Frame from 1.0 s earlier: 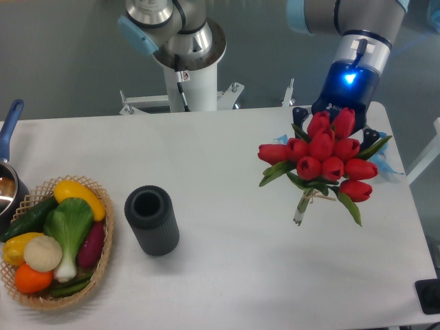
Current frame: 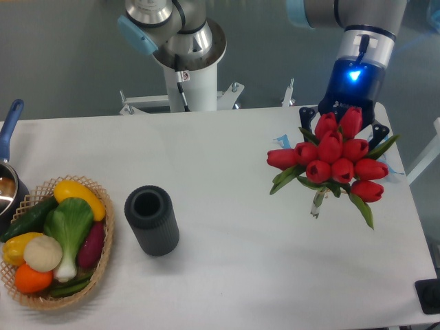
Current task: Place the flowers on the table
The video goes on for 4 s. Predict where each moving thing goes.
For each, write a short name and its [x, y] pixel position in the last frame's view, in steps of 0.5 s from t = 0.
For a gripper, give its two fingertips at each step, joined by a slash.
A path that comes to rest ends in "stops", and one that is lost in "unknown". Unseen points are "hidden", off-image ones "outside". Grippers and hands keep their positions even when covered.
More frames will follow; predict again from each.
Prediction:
red tulip bouquet: [333, 162] [335, 171] [308, 198] [287, 225] [278, 238] [269, 247] [266, 256] stops
gripper: [336, 182]/[314, 176] [345, 183]/[323, 178] [326, 188]/[308, 183] [305, 216]/[290, 210] [294, 230]/[281, 222] [283, 240]/[271, 231] [287, 250]/[261, 230] [306, 262]/[271, 242] [364, 225]/[322, 206]

